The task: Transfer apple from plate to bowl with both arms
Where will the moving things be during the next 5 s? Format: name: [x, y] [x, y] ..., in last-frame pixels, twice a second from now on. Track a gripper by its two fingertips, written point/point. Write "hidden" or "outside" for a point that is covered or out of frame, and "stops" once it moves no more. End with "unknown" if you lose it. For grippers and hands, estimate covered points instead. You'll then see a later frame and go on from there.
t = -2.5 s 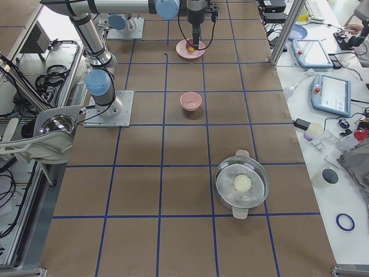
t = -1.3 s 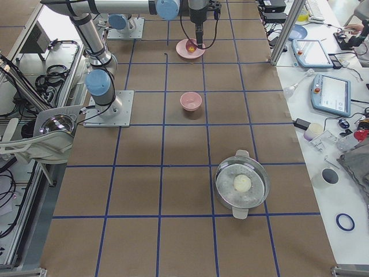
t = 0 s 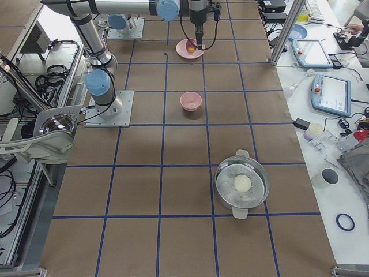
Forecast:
small pink bowl: [191, 101] [191, 101] [191, 101] [191, 101] [191, 101] [191, 101] [191, 101] [191, 100] [191, 92] [191, 77] [190, 66]
right gripper: [200, 49]/[199, 45] [201, 54]/[201, 50] [203, 59]/[202, 55] [203, 67]/[203, 62] [199, 87]/[200, 82] [196, 106]/[197, 101] [192, 113]/[194, 107] [192, 112]/[193, 107] [192, 102]/[193, 99] [191, 87]/[192, 84] [190, 75]/[191, 72]

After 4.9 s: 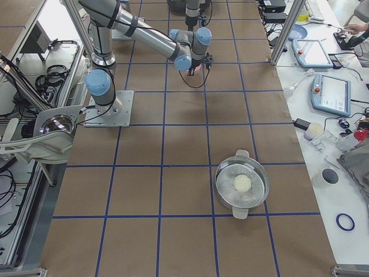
red-yellow apple: hidden hidden hidden hidden [189, 57] [187, 60] [185, 66] stops
left gripper: [190, 38]/[190, 33] [191, 44]/[191, 39] [192, 50]/[192, 45] [191, 54]/[190, 49] [190, 58]/[189, 53] [189, 62]/[188, 57] [188, 66]/[186, 62] outside outside outside outside
right gripper: [191, 75]/[191, 72] [188, 76]/[189, 73] [188, 75]/[189, 72] [195, 71]/[196, 68] [201, 67]/[202, 63] [204, 65]/[205, 61] [204, 65]/[205, 60] [203, 62]/[204, 58] [202, 60]/[203, 55] [201, 57]/[201, 52] [201, 57]/[201, 52]

